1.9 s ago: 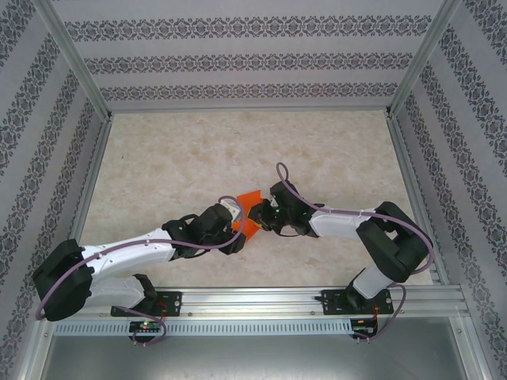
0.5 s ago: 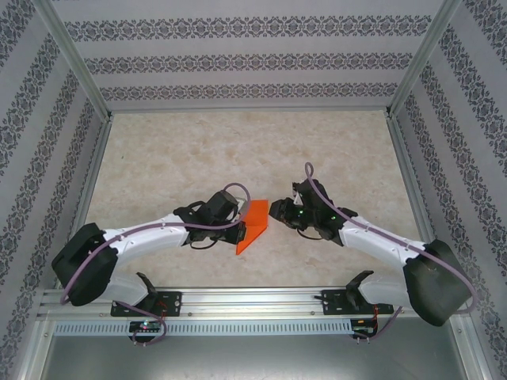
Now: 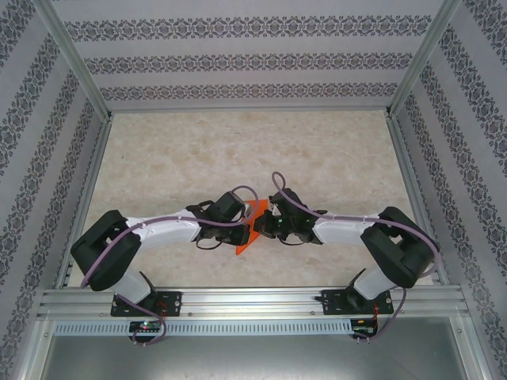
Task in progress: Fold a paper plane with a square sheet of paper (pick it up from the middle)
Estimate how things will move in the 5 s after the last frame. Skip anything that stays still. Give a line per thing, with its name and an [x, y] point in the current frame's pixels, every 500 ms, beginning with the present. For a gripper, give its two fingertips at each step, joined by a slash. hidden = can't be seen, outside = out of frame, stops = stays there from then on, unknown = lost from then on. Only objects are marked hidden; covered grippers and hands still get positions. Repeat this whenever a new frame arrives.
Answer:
robot's left gripper: [246, 239]/[246, 239] [244, 242]/[244, 242] [250, 241]/[251, 241] [248, 249]/[248, 249] [245, 238]/[246, 238] [248, 242]/[249, 242] [244, 245]/[244, 245] [234, 249]/[234, 249] [228, 249]/[229, 248] [238, 240]/[239, 240] [239, 241]/[239, 241]

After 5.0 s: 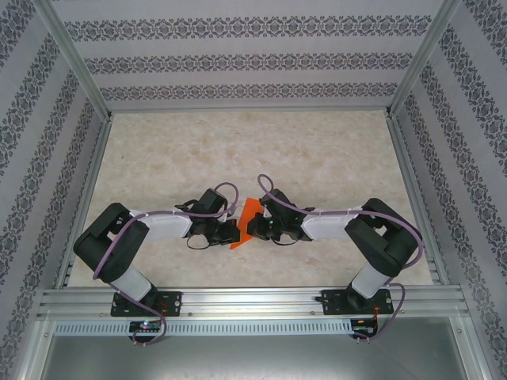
robot's left gripper: [239, 241]/[239, 241] [238, 241]/[239, 241] [237, 236]/[239, 236] [236, 219]/[239, 219] [230, 209]/[234, 209] [237, 220]/[243, 220] [239, 222]/[242, 222] [238, 228]/[240, 228] [238, 230]/[239, 230] [234, 229]/[242, 229] [234, 238]/[246, 244]
robot's right gripper: [247, 232]/[248, 233] [262, 226]/[263, 227] [270, 213]/[277, 218] [272, 213]/[284, 220] [301, 209]/[313, 223] [281, 220]/[294, 230] [260, 222]/[273, 230] [255, 224]/[267, 231] [250, 221]/[260, 227] [248, 222]/[253, 225] [246, 220]/[250, 223]

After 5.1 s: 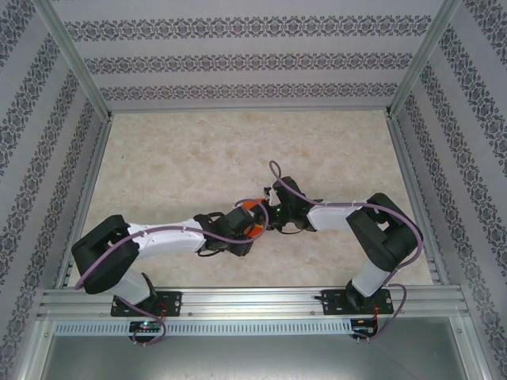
robot's left gripper: [233, 238]/[246, 244] [233, 236]/[241, 241] [231, 235]/[241, 241] [230, 238]/[237, 241] [233, 239]/[234, 239] [230, 240]/[230, 240] [236, 239]/[236, 239] stops
robot's right gripper: [246, 220]/[250, 223] [247, 219]/[251, 222] [248, 218]/[250, 220] [248, 218]/[250, 219] [247, 217]/[250, 219] [250, 207]/[258, 212] [242, 216]/[245, 218] [236, 215]/[239, 216] stops

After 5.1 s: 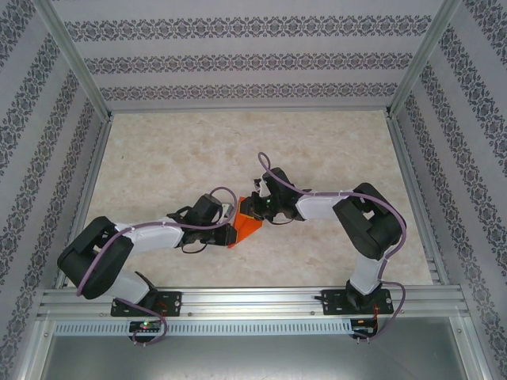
robot's left gripper: [231, 238]/[235, 238] [233, 239]/[233, 239] [234, 237]/[234, 237] [235, 239]/[235, 239] [236, 239]/[236, 238] [233, 238]/[235, 238] [233, 241]/[233, 241] [231, 243]/[234, 242] [236, 229]/[239, 228] [239, 236]/[242, 235] [240, 238]/[242, 237]

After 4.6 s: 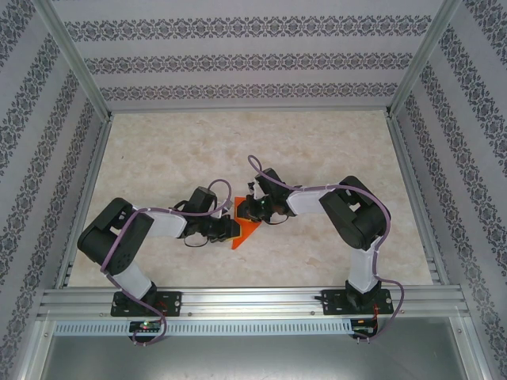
robot's left gripper: [240, 237]/[242, 236] [241, 240]/[243, 240] [242, 246]/[243, 246] [242, 251]/[244, 251] [236, 260]/[237, 260] [233, 233]/[234, 233] [242, 235]/[244, 235] [240, 239]/[240, 238] [238, 239]/[238, 239] stops
robot's right gripper: [237, 217]/[239, 218] [237, 217]/[239, 218] [237, 218]/[239, 219] [236, 220]/[238, 221] [236, 220]/[238, 221] [236, 220]/[238, 221] [236, 220]/[238, 221] [236, 218]/[239, 220] [241, 212]/[242, 213] [243, 217]/[244, 217] [249, 205]/[250, 206]

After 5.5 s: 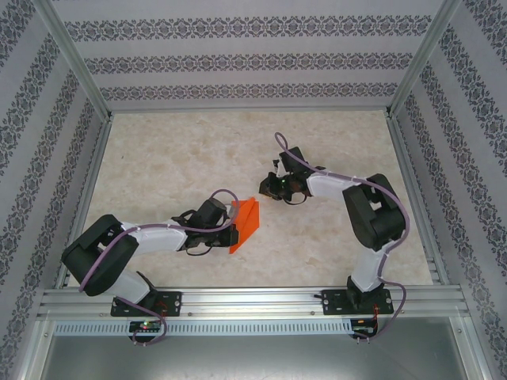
robot's left gripper: [236, 240]/[236, 240] [236, 241]/[236, 241] [235, 241]/[236, 241] [235, 241]/[236, 241] [235, 241]/[235, 241] [236, 239]/[237, 239] [242, 234]/[242, 234] [239, 237]/[239, 237] [231, 248]/[231, 248] [225, 255]/[225, 255] [228, 243]/[229, 243]
robot's right gripper: [259, 193]/[261, 194] [238, 216]/[240, 216] [251, 205]/[253, 206] [258, 192]/[261, 193] [239, 218]/[240, 219] stops

